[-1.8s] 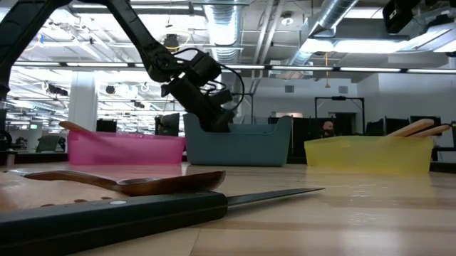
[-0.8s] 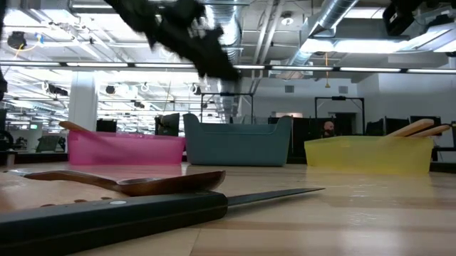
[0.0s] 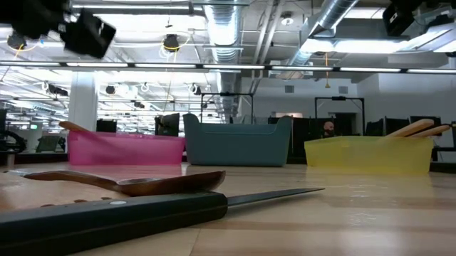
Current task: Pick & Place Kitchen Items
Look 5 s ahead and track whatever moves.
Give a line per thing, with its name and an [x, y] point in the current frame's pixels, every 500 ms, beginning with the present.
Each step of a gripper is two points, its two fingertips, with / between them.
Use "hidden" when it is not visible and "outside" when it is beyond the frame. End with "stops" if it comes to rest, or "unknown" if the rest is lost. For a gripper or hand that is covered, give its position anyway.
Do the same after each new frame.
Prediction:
dark wooden spoon: [130, 183] [130, 183] [130, 183] [130, 183] [128, 136] [125, 76] [123, 16] [135, 16] [151, 31] [155, 51] [141, 80]
robot's left gripper: [116, 23]/outside [115, 82]/[69, 63] [136, 122]/[100, 110] [123, 132]/[81, 121] [125, 158]/[98, 157] [129, 155]/[127, 155] outside outside outside [166, 54]/[167, 55] [157, 40]/[157, 40]

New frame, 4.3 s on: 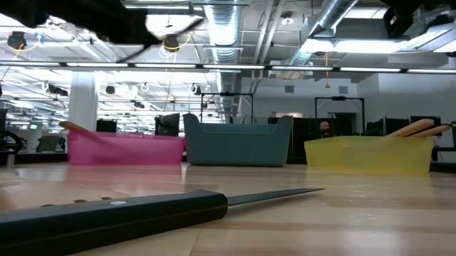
dark wooden spoon: [161, 40] [147, 69] [133, 98] [120, 125] [114, 139] [114, 140] [113, 140] [108, 143] stops
robot's left gripper: [165, 32]/[166, 32] [166, 45]/[167, 46] [140, 76]/[141, 76] [120, 117]/[121, 117] [113, 134]/[114, 134] [114, 134]/[116, 134] [117, 134]/[119, 135] [130, 127]/[136, 125] [145, 11]/outside outside [37, 74]/outside

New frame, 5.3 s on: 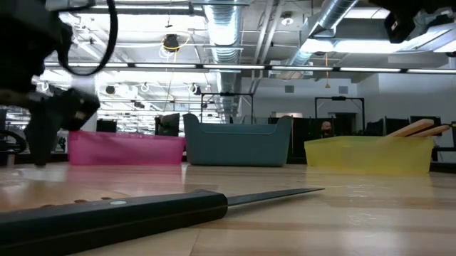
light wooden slotted spoon: [46, 194] [64, 191] [96, 178] [109, 6] hidden hidden hidden hidden [104, 16] [88, 5] [82, 2]
robot's left gripper: [45, 123]/outside [50, 168]/[8, 169] [66, 152]/[59, 152] outside outside outside [155, 18]/[158, 17] [148, 21]/[150, 20] [123, 4]/[126, 3] outside outside

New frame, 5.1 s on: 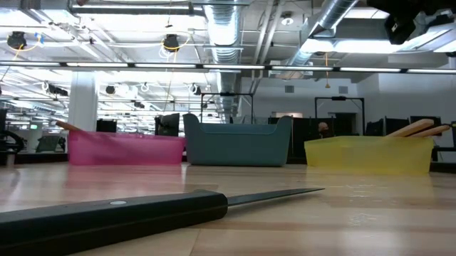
light wooden slotted spoon: [82, 1] [135, 7] [125, 60] [108, 84] [100, 103] [106, 110] [106, 120] [104, 138] [103, 142] stops
robot's left gripper: outside outside [139, 61]/[141, 60] [119, 84]/[121, 84] [105, 103]/[107, 103] [113, 109]/[115, 109] [114, 123]/[117, 124] [116, 114]/[122, 114] [156, 64]/[161, 48] [187, 15]/outside [192, 57]/[196, 26]
robot's right gripper: outside/[367, 5] outside/[367, 5] outside/[367, 5] [375, 2]/[368, 14] stops

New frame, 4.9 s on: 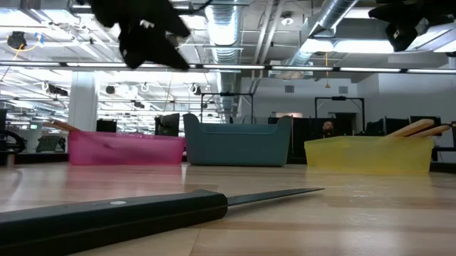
black-handled knife: [146, 215] [146, 215] [146, 215] [146, 215] [146, 215] [146, 215] [149, 203] [176, 187] [193, 181] [190, 182] [165, 179]
robot's left gripper: [196, 43]/[199, 12] [215, 42]/outside outside [212, 3]/outside [220, 22]/outside [224, 105]/[127, 60] [221, 154]/[162, 141] [218, 145]/[193, 142] [218, 105]/[223, 96] [206, 138]/[226, 132] [174, 159]/[191, 161]
robot's right gripper: [375, 3]/[368, 15] [375, 5]/[369, 17] [376, 9]/[370, 22] [377, 16]/[371, 29] [378, 19]/[372, 32] [380, 26]/[374, 38] [380, 28]/[375, 39] stops

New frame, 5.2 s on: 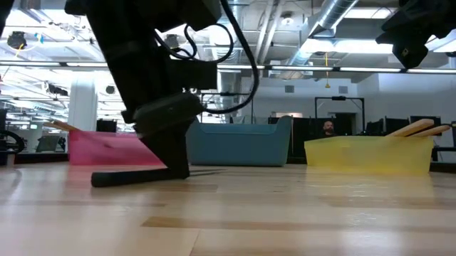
black-handled knife: [151, 176] [138, 173] [140, 173] [140, 174] [139, 172] [138, 172] [139, 172] [140, 172] [140, 172] [143, 171] [123, 92]
robot's left gripper: [175, 155]/[185, 160] [180, 115]/[187, 115] [114, 114]/[129, 109] [158, 125]/[175, 114] [106, 150]/[119, 144] [140, 79]/[149, 66] [132, 109]/[140, 105] [129, 134]/[139, 129] [127, 160]/[136, 158] [126, 163]/[128, 162] [142, 105]/[144, 103]
robot's right gripper: [381, 30]/[375, 42] [381, 32]/[376, 43] [383, 36]/[377, 47] [383, 36]/[378, 47] [383, 38]/[378, 49] stops

